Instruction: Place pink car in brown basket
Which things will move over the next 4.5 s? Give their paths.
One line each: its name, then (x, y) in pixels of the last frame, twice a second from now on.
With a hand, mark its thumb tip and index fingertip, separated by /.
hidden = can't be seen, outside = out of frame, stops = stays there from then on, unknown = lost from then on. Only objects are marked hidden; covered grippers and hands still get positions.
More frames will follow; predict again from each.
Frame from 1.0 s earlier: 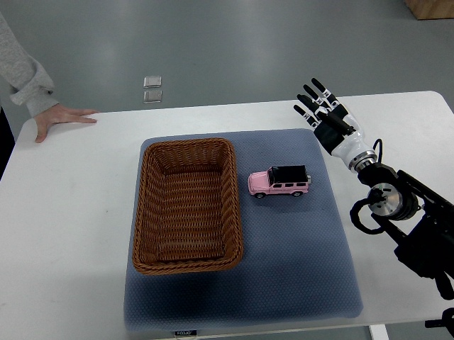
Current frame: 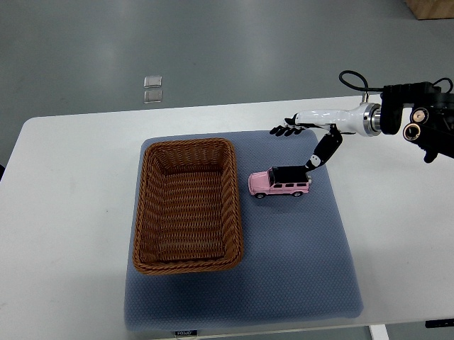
pink toy car: (279, 181) (279, 181) (279, 181) (281, 176) (276, 140) (214, 163) (191, 193) (190, 204) stops
black and white robot hand: (306, 169)/(271, 132) (302, 186)/(272, 148) (294, 195)/(270, 165) (295, 187)/(276, 160) (293, 151)/(271, 122) (233, 170)/(208, 142) (208, 198)/(183, 172) (206, 200)/(181, 173) (247, 130)/(224, 91) (301, 81)/(287, 38)

